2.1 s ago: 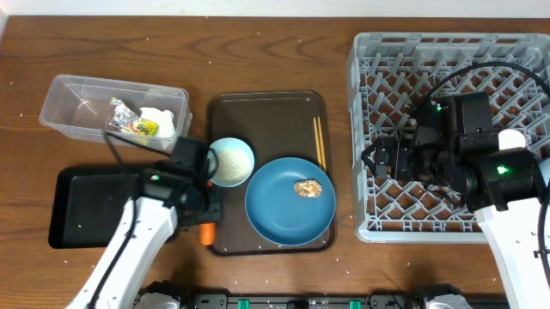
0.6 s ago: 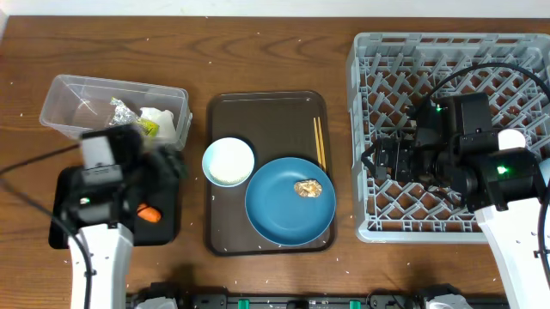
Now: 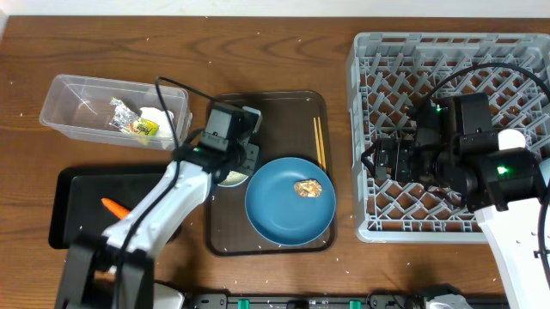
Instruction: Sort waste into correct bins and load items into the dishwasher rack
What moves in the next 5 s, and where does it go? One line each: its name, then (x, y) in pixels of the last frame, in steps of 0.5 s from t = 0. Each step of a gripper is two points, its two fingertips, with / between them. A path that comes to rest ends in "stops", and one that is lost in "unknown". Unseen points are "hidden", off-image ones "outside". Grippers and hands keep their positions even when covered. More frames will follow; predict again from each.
small light blue bowl: (229, 161) (227, 161) (225, 159) (223, 154) (215, 155) (192, 169) (158, 179) (130, 179) (127, 182) (119, 180) (117, 180)
white rice: (229, 164) hidden hidden hidden hidden hidden (165, 183) hidden (134, 205) stops
robot's left gripper: (241, 147)/(258, 152) (241, 152)/(256, 154) (244, 153)/(251, 154) (244, 152)/(253, 155) (246, 153)/(247, 153) (237, 152)/(238, 153) (172, 157)/(173, 157) (124, 157)/(124, 157) (118, 173)/(118, 173) (111, 169)/(111, 168) (114, 170)/(114, 170)

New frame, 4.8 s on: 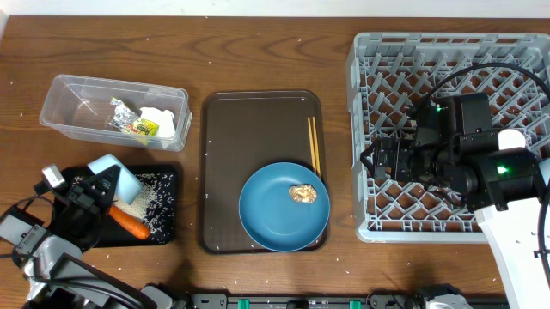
small light blue bowl: (115, 179) (121, 182) (127, 183) (148, 158) (241, 113) (376, 91) (394, 110) (410, 127) (404, 138) (396, 145) (390, 142)
robot's left gripper: (111, 169)/(111, 169) (115, 170)/(115, 170) (118, 172)/(118, 171) (147, 147)/(148, 147) (253, 110)/(254, 110) (392, 91)/(392, 91) (405, 103)/(406, 103) (422, 121)/(423, 121) (416, 127)/(423, 124) (402, 121)/(416, 116) (381, 122)/(401, 114)
robot's right gripper: (364, 157)/(406, 161) (364, 154)/(406, 160) (364, 156)/(406, 162) (364, 156)/(406, 162) (459, 120)/(499, 149) (490, 132)/(528, 169) (487, 136)/(527, 173) (485, 141)/(525, 178) stops

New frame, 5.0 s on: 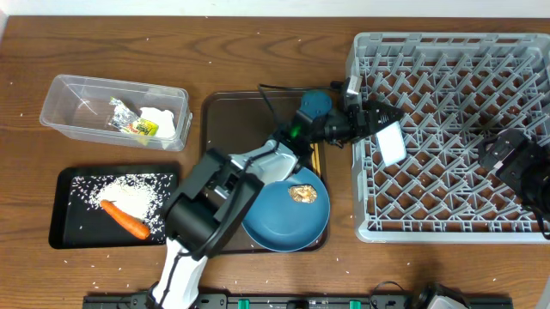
blue plate: (284, 207) (284, 207) (284, 207) (284, 207) (284, 207) (284, 207) (284, 207) (284, 207) (284, 207) (282, 210) (267, 211)
brown food scrap: (302, 193) (302, 193) (302, 193) (302, 193) hidden hidden (302, 193) (302, 193) (302, 193) (300, 197) (287, 205)
robot's left gripper: (384, 122)/(402, 114) (329, 119)/(358, 111) (253, 169)/(292, 174) (271, 205)/(299, 223) (258, 219)/(285, 240) (228, 191)/(255, 198) (248, 202)/(268, 210) (235, 199)/(262, 211) (229, 190)/(258, 202) (237, 202)/(246, 206) (235, 205)/(236, 205)
robot's right gripper: (483, 144)/(524, 180) (481, 144)/(523, 179) (443, 146)/(482, 162) (421, 146)/(457, 158) (419, 147)/(455, 159) stops

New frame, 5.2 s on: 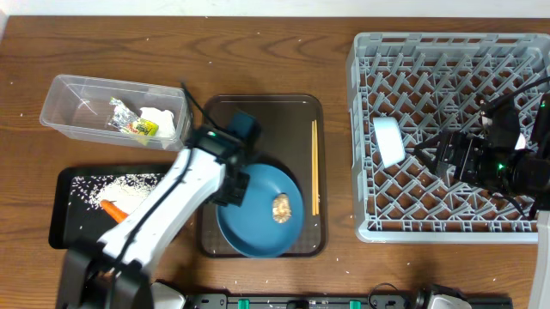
blue plate: (260, 210) (211, 191) (150, 196) (102, 208) (59, 197) (65, 182) (70, 169) (140, 141) (235, 120) (278, 123) (295, 133)
brown food scrap: (281, 208) (235, 187) (170, 188) (130, 207) hidden hidden (138, 194) (138, 196) hidden hidden hidden
robot's left gripper: (220, 196)/(221, 197) (164, 192)/(165, 192) (100, 213)/(101, 213) (57, 223)/(58, 223) (14, 203)/(15, 203) (26, 165)/(27, 166) (36, 161)/(37, 161) (82, 130)/(83, 130) (183, 99)/(185, 99) (232, 101)/(234, 102) (240, 107)/(242, 108)
robot's right gripper: (418, 149)/(457, 162) (419, 147)/(459, 160) (420, 144)/(460, 156) (421, 137)/(463, 149) (422, 135)/(464, 146) (421, 136)/(463, 148) (421, 136)/(463, 148) (416, 132)/(454, 140) (350, 140)/(378, 120) (314, 146)/(340, 118) (327, 124)/(331, 121)

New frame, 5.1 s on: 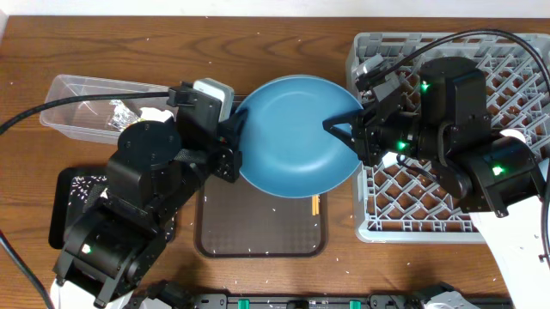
small light blue bowl: (388, 142) hidden (388, 142) (388, 142) (388, 142) (388, 142) (388, 142) (384, 152) stops
blue plate: (300, 136) (351, 121) (457, 68) (491, 50) (498, 60) hidden hidden (424, 99) stops
robot's left gripper: (235, 104)/(248, 110) (197, 100)/(254, 122) (192, 121)/(247, 142) (190, 140)/(243, 160) (189, 148)/(241, 169) (188, 149)/(241, 169) (188, 150)/(241, 170) (188, 150)/(241, 170) (188, 150)/(241, 170) (188, 150)/(241, 170) (151, 163)/(208, 170)
robot's right gripper: (328, 124)/(332, 120) (394, 117)/(400, 116) (526, 78)/(534, 80) (519, 67)/(526, 67) (504, 80)/(514, 80) (485, 74)/(520, 70) (482, 54)/(540, 53) (437, 79)/(500, 79) (397, 109)/(453, 105) (397, 144)/(451, 131) (334, 144)/(365, 141)

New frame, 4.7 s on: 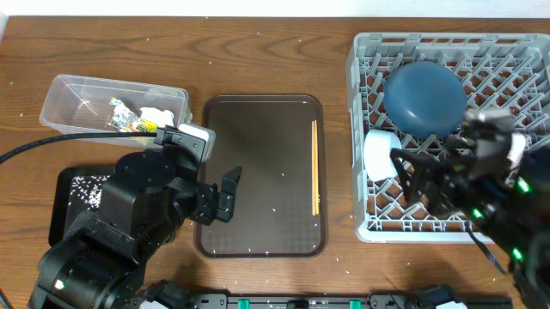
wooden chopstick: (317, 167) (317, 167) (320, 168) (331, 168) stops
robot's left gripper: (188, 150)/(241, 170) (119, 178)/(180, 173) (107, 191)/(167, 182) stops
robot's right gripper: (392, 151)/(436, 144) (311, 158)/(335, 155) (297, 176)/(312, 176) (298, 179)/(313, 178) (311, 168)/(325, 167) (311, 170)/(322, 170) (301, 173)/(311, 172) (301, 172)/(313, 171) (301, 169)/(313, 167) (311, 169)/(324, 168) (312, 167)/(327, 165)

